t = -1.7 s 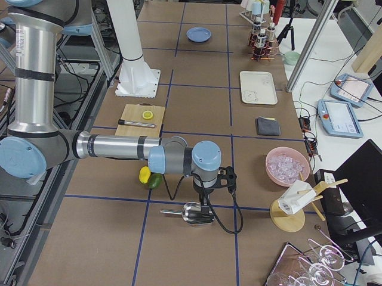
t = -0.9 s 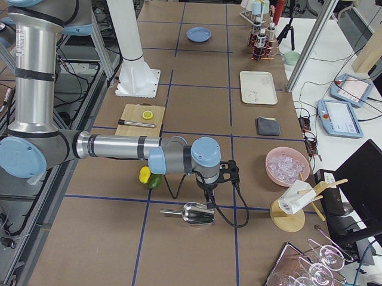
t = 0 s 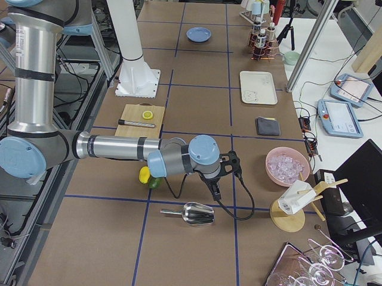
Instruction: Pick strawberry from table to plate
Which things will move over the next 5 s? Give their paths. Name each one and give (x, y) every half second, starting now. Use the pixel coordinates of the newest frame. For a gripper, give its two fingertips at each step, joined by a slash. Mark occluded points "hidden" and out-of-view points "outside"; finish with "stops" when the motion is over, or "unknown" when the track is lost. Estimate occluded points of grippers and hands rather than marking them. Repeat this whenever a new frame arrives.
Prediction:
blue plate: (199, 35) (199, 35) (199, 35) (199, 35) (199, 35) (199, 35) (199, 36) (199, 36) (207, 40) (215, 43) (211, 62)
robot's left gripper: outside/(221, 0) (219, 10)/(213, 14) (208, 26)/(206, 28) (205, 31)/(204, 33) (204, 31)/(202, 32) (203, 31)/(201, 33) (203, 31)/(201, 33) (203, 33)/(202, 33) (206, 33)/(205, 34) (218, 37)/(217, 37) (216, 58)/(216, 58)

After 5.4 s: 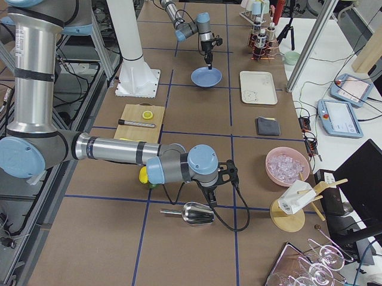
blue plate: (207, 77) (204, 79) (202, 82) stops
robot's left gripper: (210, 71)/(209, 71) (205, 75)/(205, 75) (205, 77)/(205, 77) (207, 73)/(205, 76) (224, 47)/(219, 51) (236, 9)/(232, 15) outside outside stops
robot's right gripper: (208, 180)/(212, 201) (208, 180)/(212, 201) (208, 181)/(212, 202) (209, 179)/(214, 200) (217, 167)/(224, 187) (220, 153)/(227, 172) (217, 133)/(222, 150) (210, 129)/(213, 144) (201, 138)/(202, 153) (198, 150)/(199, 164) (198, 150)/(199, 163)

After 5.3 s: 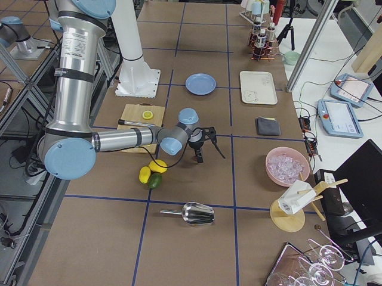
robot's right gripper: (199, 149)/(201, 162) (199, 150)/(201, 163) (199, 153)/(200, 164) (200, 154)/(200, 158) (203, 129)/(204, 134) (207, 93)/(208, 97) (209, 79)/(209, 82) (209, 81)/(209, 84) (208, 83)/(207, 86) (205, 84)/(205, 87) (203, 86)/(202, 89)

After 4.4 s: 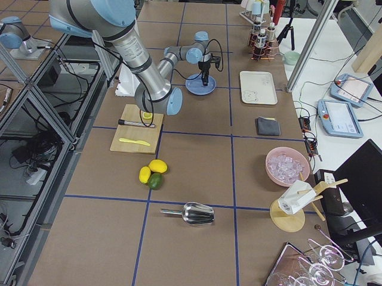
robot's right gripper: (206, 84)/(206, 87) (203, 85)/(202, 88) (203, 80)/(202, 87) (217, 73)/(217, 83) (240, 99)/(244, 110) (233, 148)/(237, 165) (213, 176)/(215, 197) (204, 184)/(203, 205) (200, 185)/(200, 207) stops

